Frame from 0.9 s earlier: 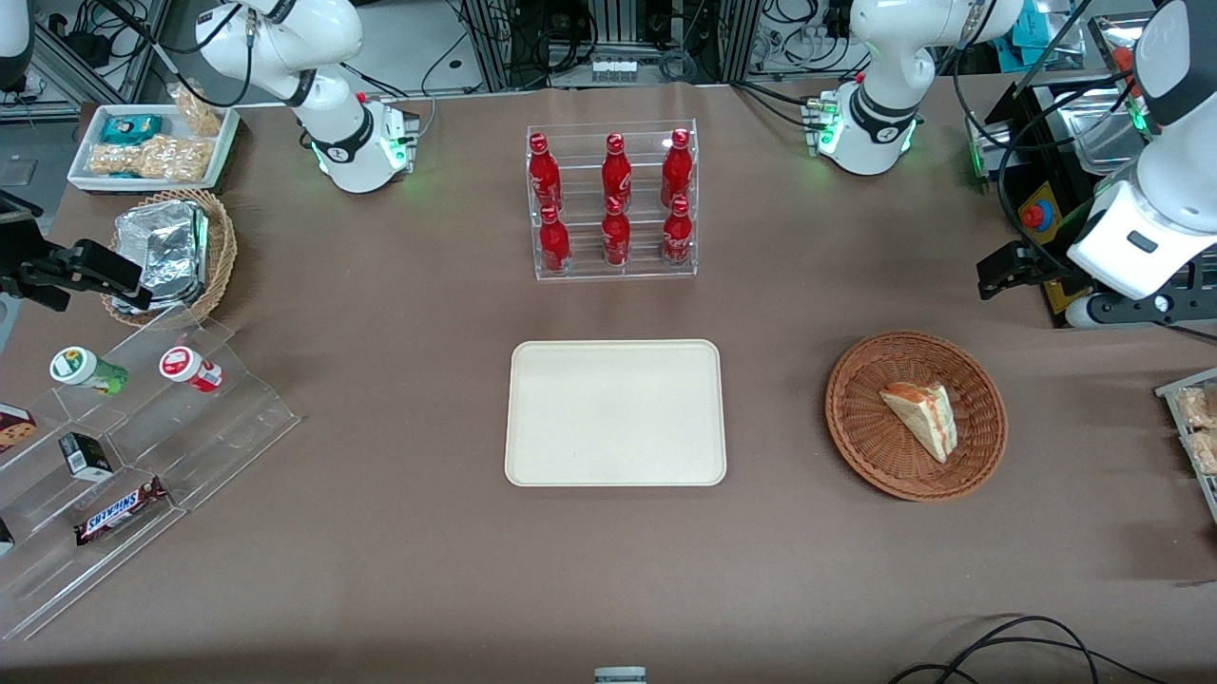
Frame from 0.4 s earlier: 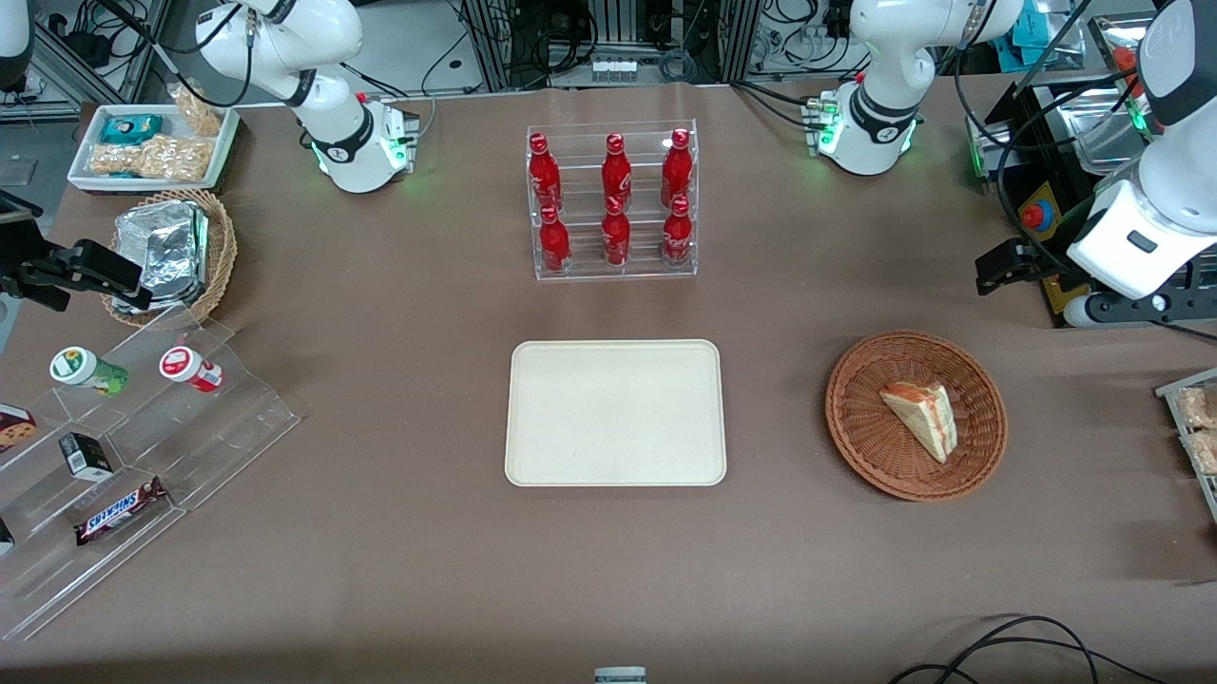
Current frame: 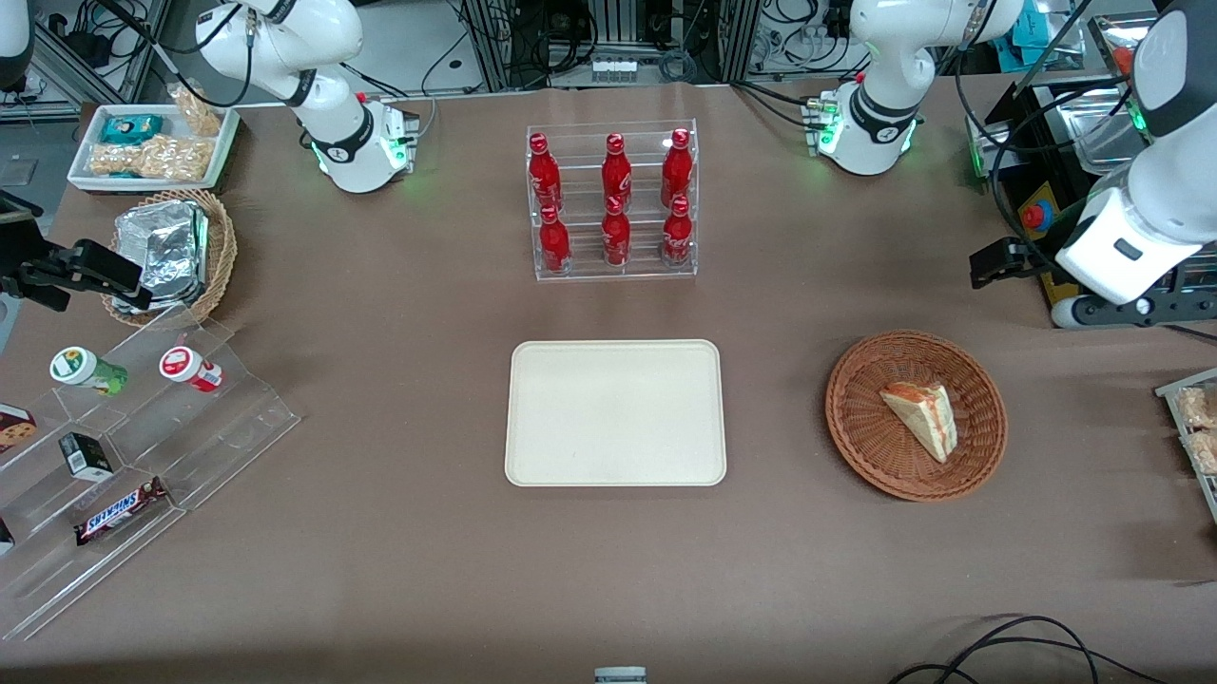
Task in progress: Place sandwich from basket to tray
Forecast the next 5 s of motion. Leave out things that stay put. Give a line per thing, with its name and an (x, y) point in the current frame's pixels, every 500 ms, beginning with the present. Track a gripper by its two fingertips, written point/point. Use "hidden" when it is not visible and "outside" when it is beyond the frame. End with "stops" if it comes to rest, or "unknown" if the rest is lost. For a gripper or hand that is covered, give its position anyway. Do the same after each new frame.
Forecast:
triangular sandwich: (922, 416) (922, 416) (922, 416) (922, 416) (901, 416) (814, 415) (728, 414) (648, 419) (616, 422) stops
gripper: (975, 282)/(1049, 278) (929, 338)/(991, 333) (895, 388)/(943, 368) (907, 424)/(939, 389) (915, 418)/(929, 401) (913, 378)/(920, 372) (764, 382)/(771, 381) (637, 405)/(645, 405) (613, 405)/(625, 404) (591, 381)/(642, 377) (701, 350)/(766, 338)

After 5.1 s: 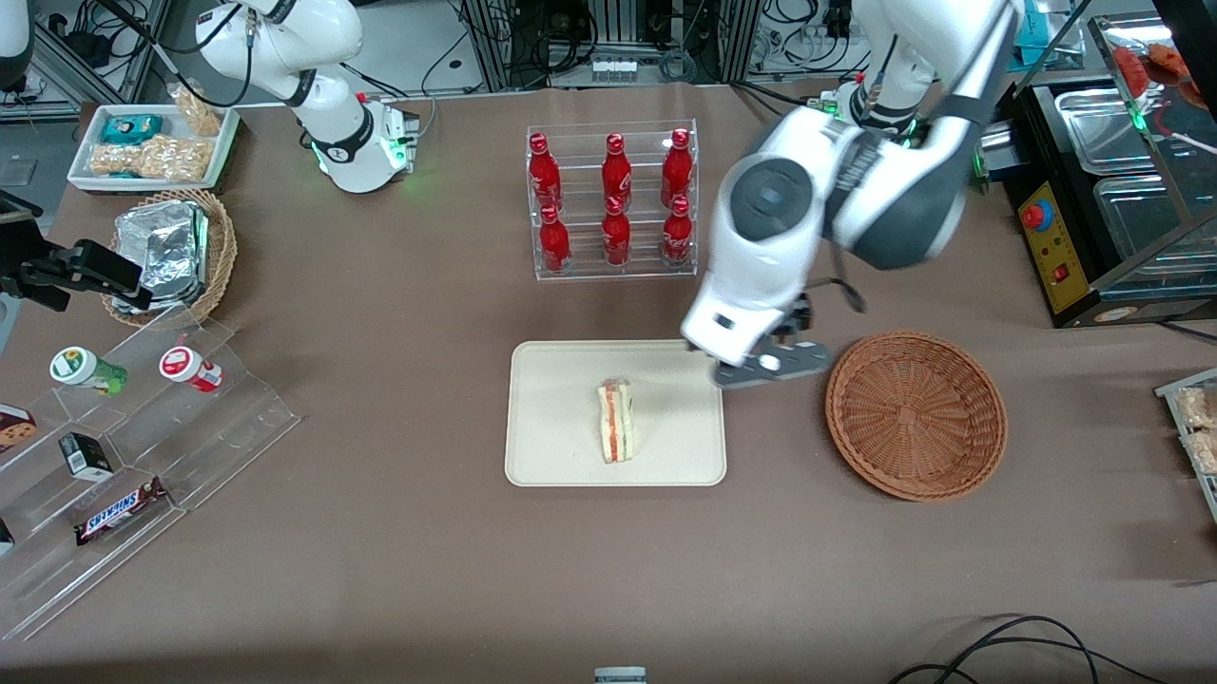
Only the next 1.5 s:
gripper: (713, 351)/(777, 338) (862, 338)/(929, 321) (951, 277)/(1022, 268) (1003, 272)/(1079, 270)

